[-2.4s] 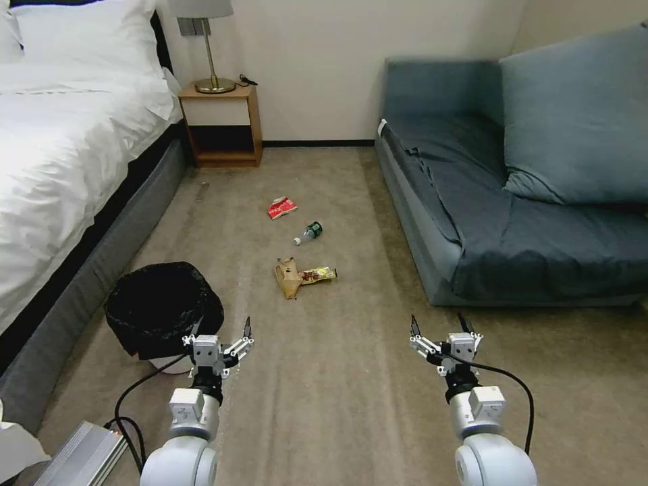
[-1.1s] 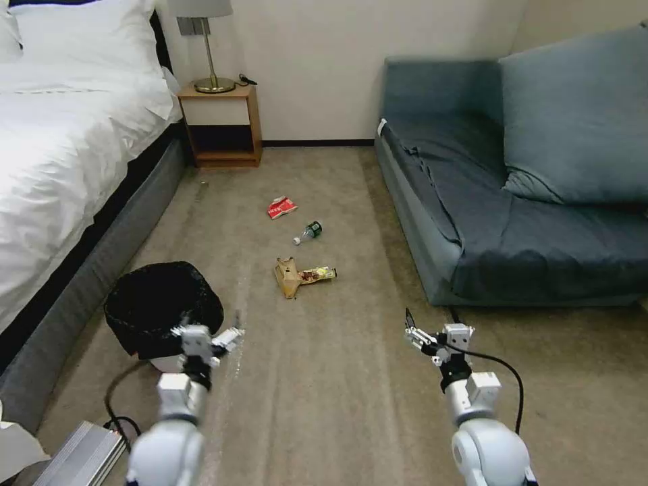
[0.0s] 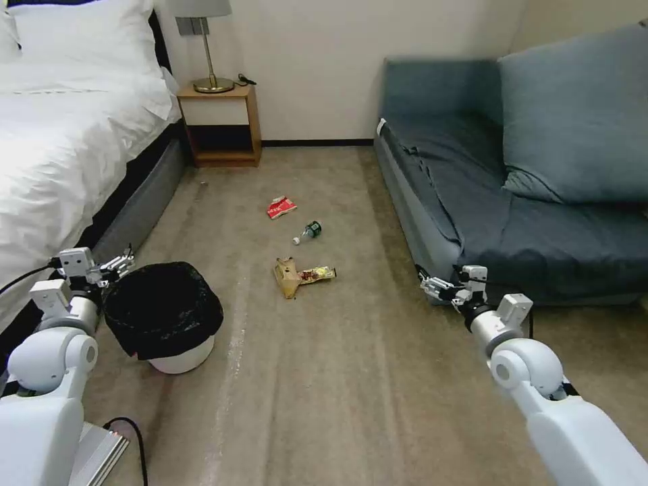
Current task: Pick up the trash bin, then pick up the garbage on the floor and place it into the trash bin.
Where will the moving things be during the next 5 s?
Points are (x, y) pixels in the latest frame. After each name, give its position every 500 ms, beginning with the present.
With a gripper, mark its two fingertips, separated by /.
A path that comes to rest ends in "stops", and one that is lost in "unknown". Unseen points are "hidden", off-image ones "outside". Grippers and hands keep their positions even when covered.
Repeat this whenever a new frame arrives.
white trash bin with black liner: (165, 316) (165, 316) (165, 316) (165, 316) (165, 316) (168, 311) (161, 304) (152, 296) (151, 288) stops
robot's left gripper: (78, 256)/(129, 250) (54, 274)/(105, 266) (72, 279)/(118, 274) (107, 298)/(147, 294) (110, 301)/(140, 302) (119, 299)/(129, 299) (113, 296)/(118, 295) (100, 274)/(102, 274) (101, 258)/(103, 258) (107, 258)/(110, 258) (112, 260)/(115, 260)
robot's right gripper: (454, 267)/(417, 267) (454, 268)/(417, 269) (454, 278)/(417, 278) (457, 282)/(420, 282) (455, 280)/(418, 280) (456, 279)/(418, 278) (458, 281)/(421, 279) (452, 285)/(415, 284) (446, 285)/(410, 285) (443, 283)/(407, 285) (440, 284)/(404, 288)

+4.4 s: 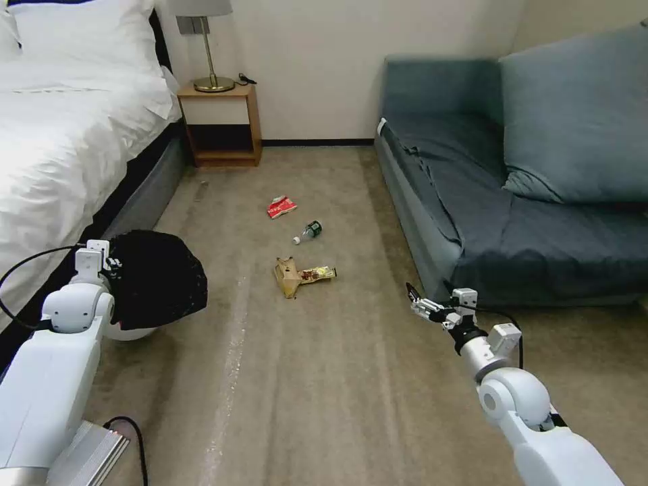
yellow snack wrapper: (316, 275) (316, 278) (316, 297) (315, 316) (315, 335) (315, 356) (315, 380) (313, 402) (313, 424) stops
brown paper bag: (288, 277) (288, 281) (285, 300) (283, 319) (281, 339) (280, 360) (277, 385) (273, 410) (271, 432) (271, 437) (271, 437)
robot's left gripper: (106, 257)/(108, 257) (113, 260)/(115, 260) (105, 249)/(107, 249) (100, 244)/(102, 244) (99, 244)/(101, 244) (99, 247)/(102, 247) (102, 248)/(104, 248) (95, 250)/(97, 250) (97, 252)/(100, 252) (103, 255)/(106, 255) (123, 257)/(126, 257)
robot's right gripper: (444, 283)/(408, 285) (440, 284)/(404, 288) (436, 283)/(401, 287) (434, 280)/(399, 284) (433, 281)/(397, 285) (427, 284)/(392, 289) (422, 288)/(388, 293) (414, 291)/(380, 296) (401, 297)/(368, 306) (375, 314)/(347, 335) (346, 372)/(330, 406)

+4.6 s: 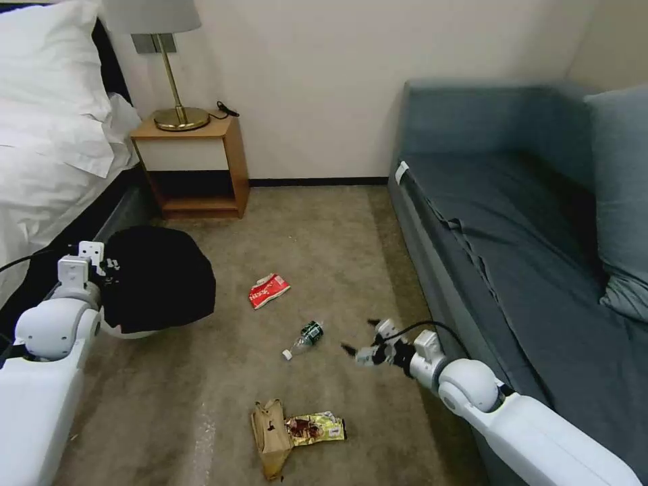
white trash bin with black liner: (157, 281) (166, 280) (174, 278) (182, 276) (184, 276) (185, 275) (184, 275) (185, 277) stops
yellow snack wrapper: (314, 428) (314, 428) (314, 428) (314, 430) (312, 438) (311, 444) (311, 444) (310, 445) (310, 448) stops
robot's left gripper: (109, 254)/(112, 254) (126, 257)/(128, 257) (127, 252)/(130, 252) (130, 251)/(132, 251) (130, 248)/(132, 248) (135, 251)/(138, 251) (133, 250)/(136, 250) (137, 253)/(140, 253) stops
robot's right gripper: (365, 328)/(340, 353) (343, 384)/(328, 419) (332, 405)/(318, 442) (319, 415)/(306, 444) (318, 424)/(314, 433) (318, 428)/(318, 429) (326, 417)/(326, 417) (341, 422)/(336, 435) (345, 416)/(335, 448) (342, 421)/(331, 459) (335, 428)/(326, 456)

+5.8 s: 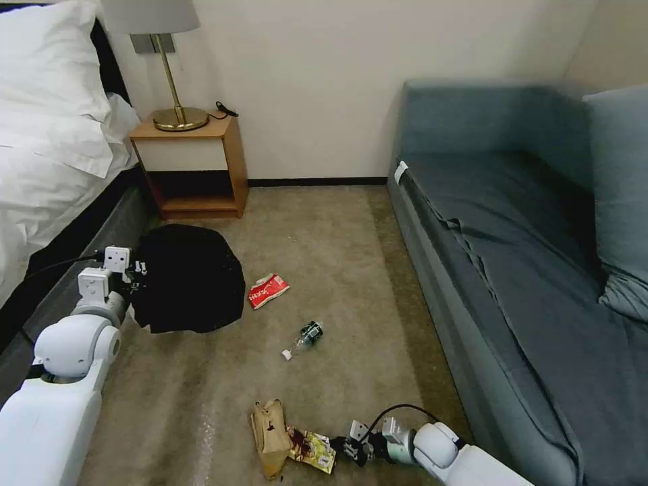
white trash bin with black liner: (186, 279) (188, 282) (189, 286) (180, 295) (166, 307) (165, 314) (166, 316) (165, 320) (167, 322) stops
robot's left gripper: (138, 254)/(141, 255) (140, 257)/(142, 257) (143, 261)/(145, 262) (130, 272)/(132, 272) (122, 283)/(125, 283) (119, 288)/(121, 289) (122, 290)/(125, 291) (121, 294)/(124, 294) (125, 298)/(127, 298) stops
robot's right gripper: (331, 444)/(331, 444) (334, 435)/(334, 435) (334, 435)/(334, 435) (332, 428)/(331, 428) (341, 431)/(341, 431) (334, 429)/(329, 445) (345, 425)/(334, 465) (336, 434)/(325, 477) (327, 437)/(317, 471) (322, 446)/(318, 458) (321, 445)/(321, 445)

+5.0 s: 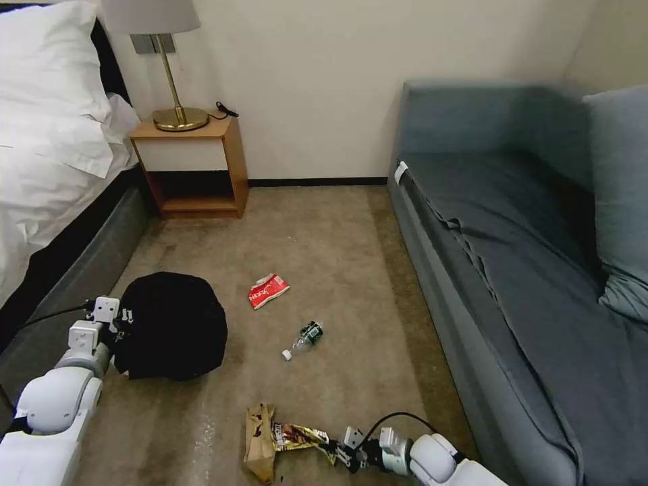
white trash bin with black liner: (170, 326) (180, 319) (201, 311) (218, 305) (223, 300) (228, 297) (228, 297) (225, 297) (208, 291) (201, 286) (203, 286)
yellow snack wrapper: (302, 439) (310, 382) (302, 318) (258, 283) (224, 287) (225, 287) (233, 293) (236, 319) (221, 314) (214, 309) (217, 309)
robot's left gripper: (125, 300)/(128, 301) (133, 294)/(135, 295) (160, 282)/(162, 282) (180, 274)/(182, 274) (183, 269)/(185, 269) (187, 268)/(189, 269) (187, 270)/(189, 270) (185, 272)/(187, 272) (159, 269)/(161, 269) (151, 260)/(153, 261) (155, 261)/(157, 261)
robot's right gripper: (321, 445)/(321, 445) (335, 397)/(335, 397) (330, 323)/(330, 323) (285, 294)/(285, 295) (237, 299)/(237, 299) (240, 291)/(232, 307) (261, 283)/(246, 317) (266, 273)/(250, 309) (312, 307)/(295, 341) (281, 362)/(266, 400) (247, 406)/(244, 453)

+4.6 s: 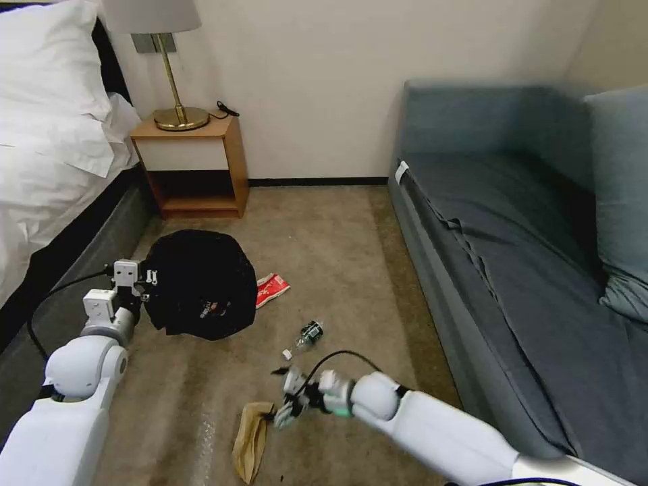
brown paper bag: (251, 440) (251, 440) (250, 441) (248, 442) (245, 442) (241, 441) (239, 437) (250, 413) (292, 360) (315, 305) (274, 266)
robot's left gripper: (153, 259)/(156, 259) (156, 263)/(158, 263) (159, 258)/(161, 258) (160, 256)/(162, 256) (155, 259)/(157, 259) (155, 260)/(157, 260) (152, 264)/(154, 264) (141, 261)/(143, 261) (136, 253)/(138, 253) (143, 253)/(145, 253) (147, 252)/(149, 252)
robot's right gripper: (270, 379)/(257, 421) (243, 408)/(242, 456) (244, 409)/(253, 452) (241, 410)/(252, 450) (235, 422)/(244, 451) (238, 437)/(239, 443) (237, 440)/(237, 440) (252, 408)/(252, 408) (292, 355)/(292, 355) (319, 298)/(319, 299) (303, 247)/(303, 247)

